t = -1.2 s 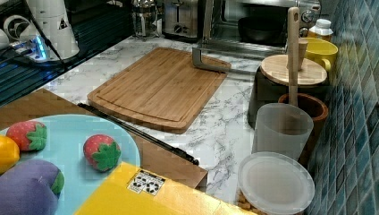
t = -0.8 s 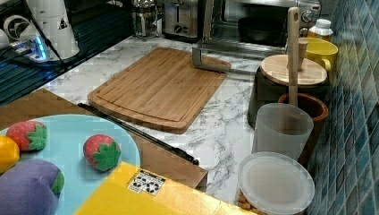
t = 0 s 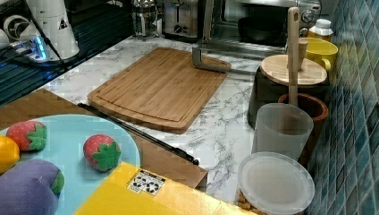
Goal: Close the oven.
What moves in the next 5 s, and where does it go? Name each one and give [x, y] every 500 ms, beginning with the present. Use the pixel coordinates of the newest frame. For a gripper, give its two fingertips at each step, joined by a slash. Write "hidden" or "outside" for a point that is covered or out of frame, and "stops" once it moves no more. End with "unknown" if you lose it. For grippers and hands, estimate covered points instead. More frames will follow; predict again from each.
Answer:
toaster oven door: [243, 56] [243, 56] [243, 56] [243, 56] [243, 56] [243, 56] [243, 55] [243, 55] [243, 54] [246, 44] [248, 35]
robot gripper: outside outside [221, 36]/[233, 39] [220, 52]/[231, 59] [217, 60]/[226, 65] [217, 65]/[224, 72] [220, 65]/[225, 73] [223, 65]/[228, 73] [226, 64]/[230, 72] [236, 44]/[235, 52] [242, 33]/[237, 40]

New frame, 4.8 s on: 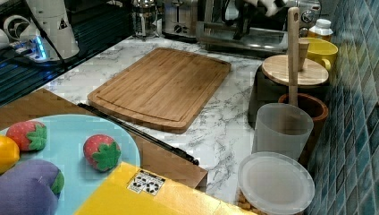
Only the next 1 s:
toaster oven door: [247, 38] [248, 32] [250, 25]

